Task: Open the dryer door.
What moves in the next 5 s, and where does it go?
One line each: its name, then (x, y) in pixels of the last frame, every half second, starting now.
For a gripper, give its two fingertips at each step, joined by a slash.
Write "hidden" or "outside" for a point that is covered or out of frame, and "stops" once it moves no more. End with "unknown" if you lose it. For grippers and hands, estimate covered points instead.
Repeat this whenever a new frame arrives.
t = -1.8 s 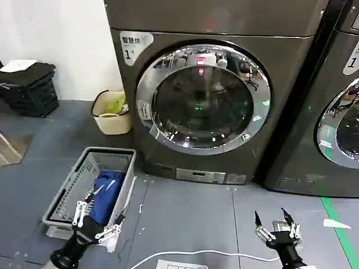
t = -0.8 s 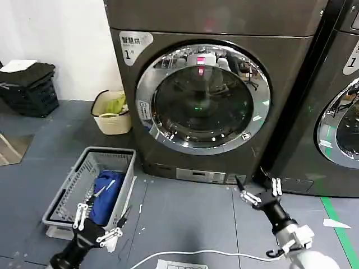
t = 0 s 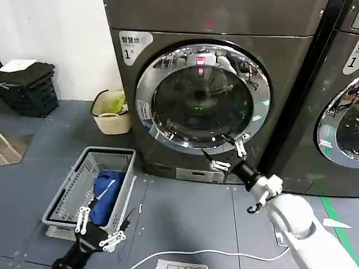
round chrome-rimmed dryer door: (203, 99) (203, 99) (203, 99) (203, 99) (203, 99) (203, 99) (203, 99) (202, 100) (201, 102) (201, 108) (205, 119)
left gripper: (107, 189)/(135, 207) (107, 189)/(135, 207) (105, 189)/(133, 208) (102, 189)/(130, 209) (100, 190)/(128, 209) (99, 190)/(127, 208) (98, 190)/(127, 208) (95, 188)/(123, 207) (91, 186)/(119, 205) (90, 177)/(117, 197) (93, 160)/(118, 178)
right gripper: (201, 149)/(222, 134) (189, 140)/(208, 124) (175, 132)/(193, 116) (163, 127)/(180, 111) (154, 124)/(171, 108) (148, 121)/(164, 105) (142, 119)/(158, 102) (137, 123)/(152, 104) (133, 131)/(147, 108) (136, 140)/(149, 124) (149, 150)/(160, 157)

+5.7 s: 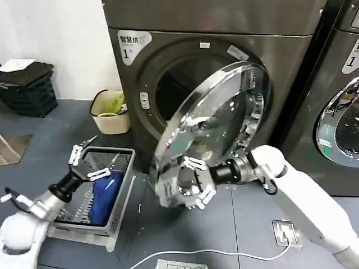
round chrome-rimmed dryer door: (210, 133) (219, 142) (223, 144) (242, 154) (274, 167) (312, 170) (334, 162) (339, 144) (339, 140) stops
left gripper: (97, 136)/(119, 153) (120, 129)/(139, 149) (158, 129)/(170, 154) (197, 136)/(206, 163) (236, 143)/(242, 170) (268, 150)/(271, 182) (295, 146)/(297, 176) (304, 137)/(307, 165) (305, 144)/(311, 174) (299, 153)/(308, 186) (245, 160)/(251, 192)
right gripper: (168, 165)/(176, 203) (194, 169)/(200, 213) (232, 171)/(235, 208) (302, 221)/(310, 246) outside outside outside outside outside outside outside

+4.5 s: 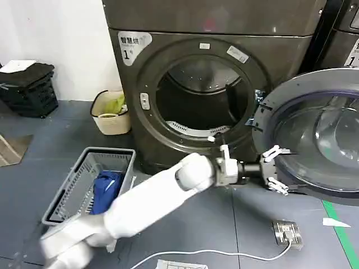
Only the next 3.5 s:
left gripper: (299, 153)/(308, 186) (245, 160)/(251, 192) (172, 164)/(173, 191) (135, 169)/(127, 188) (104, 171)/(89, 183) (103, 164)/(86, 171) (104, 164)/(86, 170) (106, 164)/(88, 170)

